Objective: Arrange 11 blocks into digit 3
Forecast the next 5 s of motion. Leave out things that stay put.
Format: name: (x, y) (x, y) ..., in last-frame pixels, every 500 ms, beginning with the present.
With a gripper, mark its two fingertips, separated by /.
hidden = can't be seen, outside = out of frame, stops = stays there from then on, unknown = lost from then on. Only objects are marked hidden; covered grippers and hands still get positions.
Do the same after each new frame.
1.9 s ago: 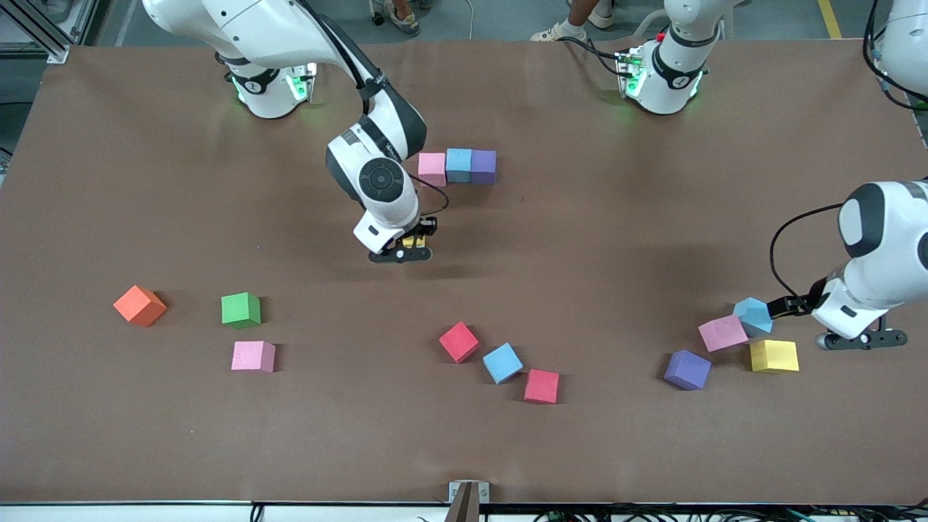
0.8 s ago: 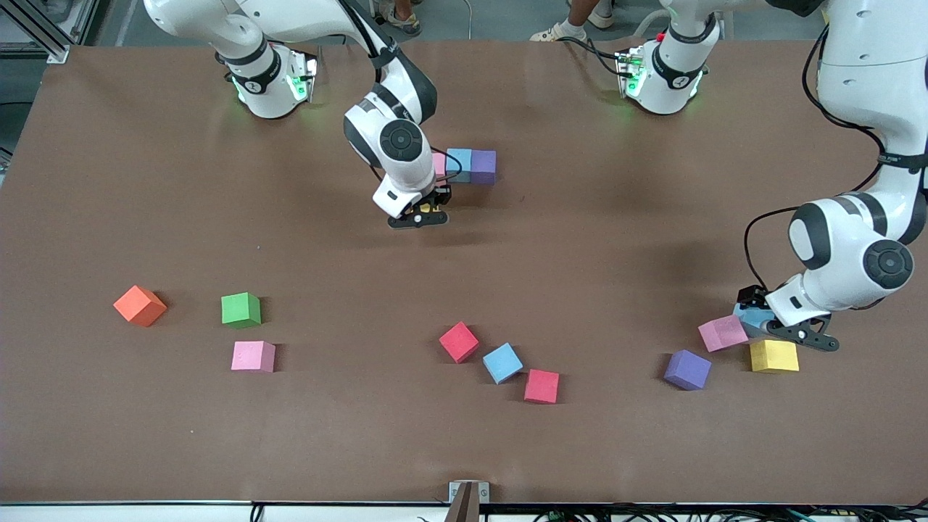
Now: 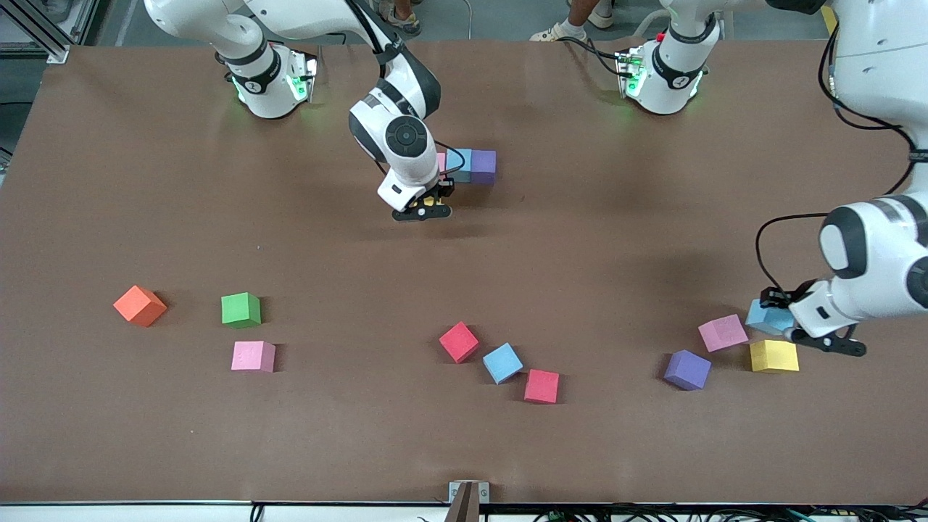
light blue block: (770, 316) (792, 315) (800, 319) (798, 319) (790, 320) (789, 320) (786, 321) (749, 321) (668, 317) (551, 282) (462, 255)
robot's left gripper: (776, 306)/(778, 307) (797, 303)/(799, 303) (800, 308)/(802, 308) (797, 309)/(800, 309) (789, 310)/(794, 310) (789, 310)/(790, 310) (788, 310)/(789, 310) (775, 312)/(776, 312) (693, 312)/(694, 312) (538, 265)/(538, 265) (452, 233)/(452, 233)
robot's right gripper: (416, 200)/(436, 198) (422, 194)/(441, 192) (421, 192)/(440, 191) (420, 192)/(439, 191) (420, 192)/(439, 190) (423, 188)/(442, 186) (414, 192)/(449, 190) (367, 235)/(407, 243) (254, 310)/(297, 320) (222, 346)/(265, 343) (220, 358)/(262, 353)

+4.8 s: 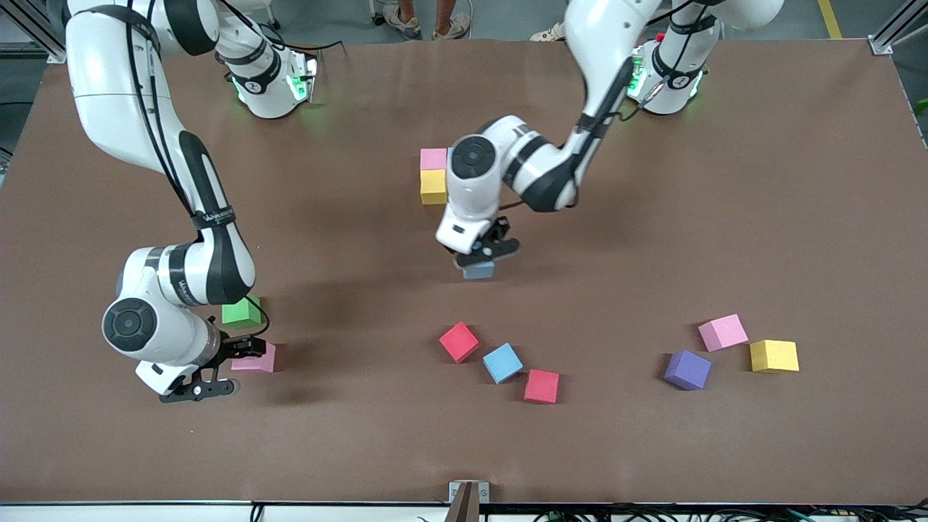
light blue block: (478, 264) (431, 237) (433, 228) (435, 221) (434, 217) (434, 214) (434, 212) hidden (432, 210) stops
pink block: (254, 357) (254, 357) (254, 357) (254, 357) (254, 357) (254, 357) (254, 357) (254, 357) (255, 358) (275, 362) (365, 330)
robot's left gripper: (472, 249)/(472, 248) (429, 225)/(429, 225) (434, 220)/(434, 220) (431, 208)/(431, 208) (432, 207)/(432, 207) (431, 202)/(432, 202) (419, 203)/(442, 199) (404, 218)/(442, 210) (529, 314)/(566, 290) (668, 341)/(708, 323) (725, 345)/(761, 331)
robot's right gripper: (214, 359)/(257, 353) (226, 361)/(267, 355) (226, 362)/(267, 356) (226, 361)/(267, 356) (225, 360)/(265, 355) (229, 358)/(269, 353) (231, 357)/(270, 352) (236, 356)/(271, 351) (243, 356)/(267, 353) (261, 361)/(286, 357) (352, 325)/(378, 323)

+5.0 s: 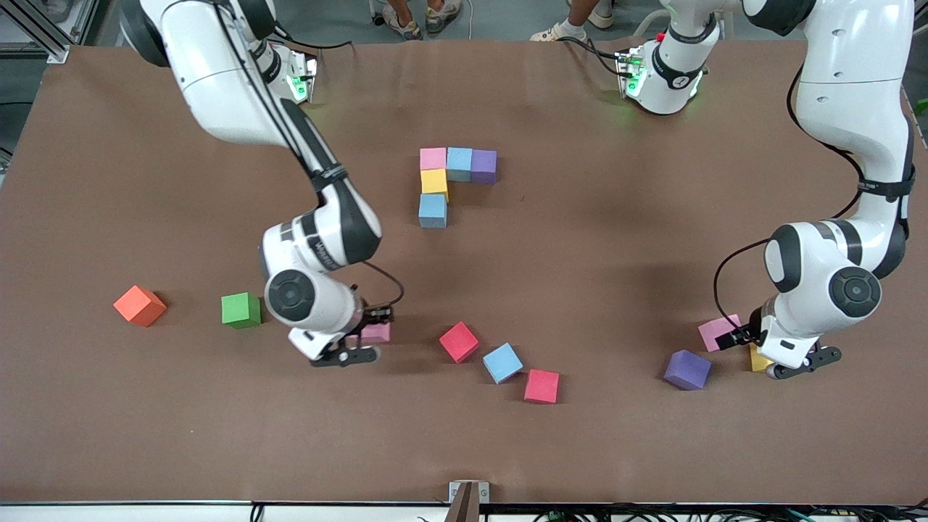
pink block: (373, 328) (424, 289) (431, 261) (431, 249) (430, 248) (431, 245) (433, 243) stops
pink block: (724, 334) (723, 332) (720, 334) (720, 333) (691, 315) (611, 295) (546, 268) (516, 245) (510, 239) stops
robot's left gripper: (724, 345)/(760, 331) (710, 346)/(745, 334) (707, 344)/(735, 335) (727, 344)/(729, 343) (687, 323)/(689, 321) (603, 300)/(604, 298) (544, 270)/(544, 268) (516, 240)/(516, 238) (512, 237)/(512, 235) stops
robot's right gripper: (359, 322)/(384, 319) (411, 277)/(436, 273) (422, 248)/(446, 245) (417, 245)/(441, 241) (416, 244)/(439, 241) (419, 241)/(441, 238) stops

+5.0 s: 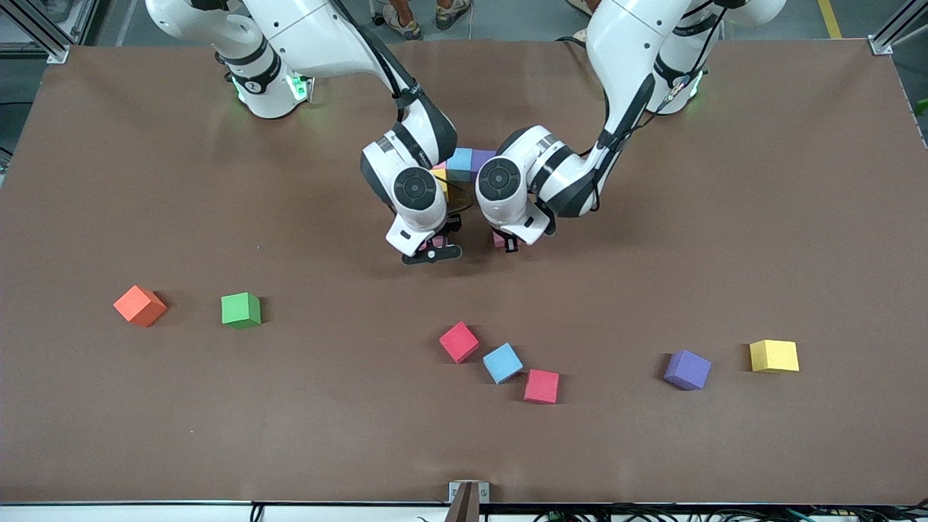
pink block: (506, 233) (500, 230) (493, 224) (485, 216) (476, 213) (468, 211) (464, 213) (461, 216) stops
robot's left gripper: (509, 232)/(509, 230) (503, 227)/(503, 225) (496, 222)/(496, 220) (487, 216)/(486, 214) (477, 214)/(476, 212) (469, 211)/(469, 209) (466, 214)/(466, 212) (463, 218)/(462, 217) (462, 219)/(461, 217) (459, 215)/(459, 213) (459, 220)/(458, 206)
robot's right gripper: (421, 235)/(444, 232) (419, 235)/(444, 231) (412, 237)/(448, 232) (401, 255)/(440, 256) (292, 313)/(330, 327) (206, 328)/(246, 330) (207, 326)/(245, 314) (212, 322)/(249, 307) (217, 317)/(253, 302) (222, 319)/(258, 305) (225, 322)/(258, 309)

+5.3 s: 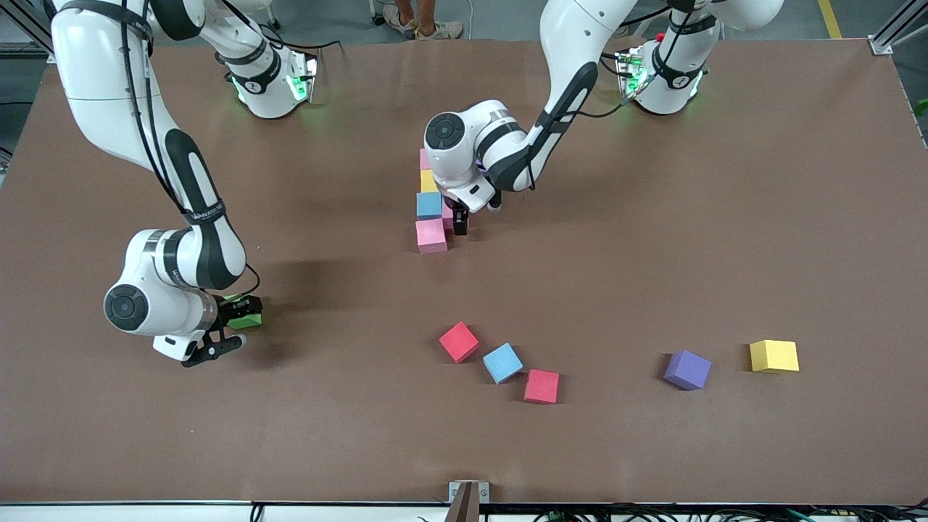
green block: (242, 312) (247, 319) (281, 321) (348, 312) (384, 298) (420, 284) (434, 274) (432, 271) stops
robot's left gripper: (462, 229)/(462, 197) (460, 224)/(462, 190) (558, 289)/(576, 253) (678, 320)/(714, 297) (678, 320)/(714, 297) (701, 319)/(741, 301) (703, 318)/(743, 301) (704, 320)/(745, 304) (704, 320)/(745, 304) (711, 327)/(755, 320) (711, 327)/(755, 320)
robot's right gripper: (227, 321)/(256, 310) (231, 321)/(253, 312) (260, 336)/(284, 330) (351, 321)/(375, 316) (404, 306)/(428, 300) (420, 289)/(443, 284) (421, 277)/(443, 272) (419, 274)/(441, 269) (417, 272)/(439, 267) (415, 266)/(437, 262) (413, 264)/(436, 259)

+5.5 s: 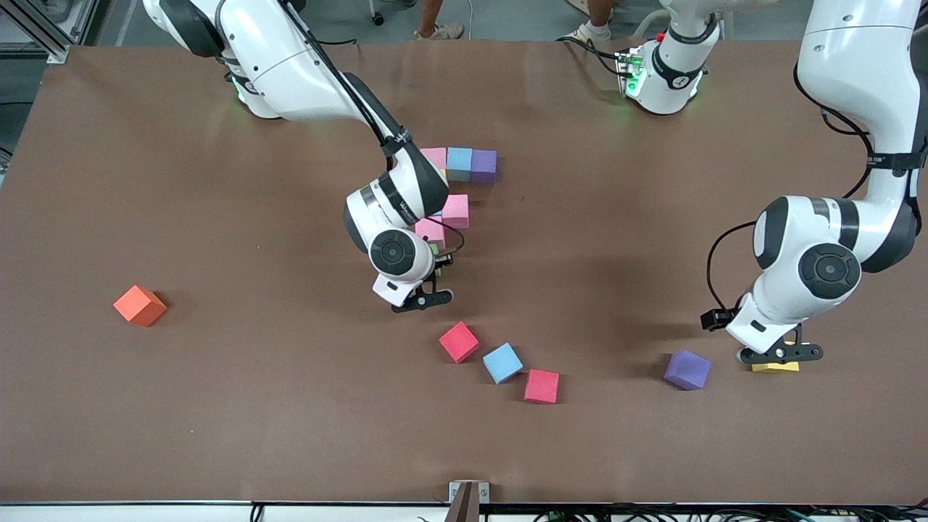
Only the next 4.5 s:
yellow block: (774, 357) (774, 357) (774, 357) (774, 357) (775, 356) (773, 352) (755, 332) (719, 324) (683, 317) (648, 310)
robot's left gripper: (713, 328)/(759, 324) (826, 326)/(871, 322) (816, 346)/(861, 344) (776, 362)/(819, 362) (761, 363)/(801, 364) (777, 362)/(786, 362) (746, 338)/(754, 335) (667, 325)/(673, 319) (667, 325)/(673, 319) (650, 320)/(655, 313)
robot's right gripper: (415, 268)/(437, 263) (418, 271)/(440, 266) (418, 269)/(440, 265) (414, 269)/(443, 263) (411, 272)/(448, 264) (395, 274)/(435, 269) (271, 309)/(315, 315) (132, 307)/(178, 320) (31, 273)/(79, 284) (26, 258)/(75, 267)

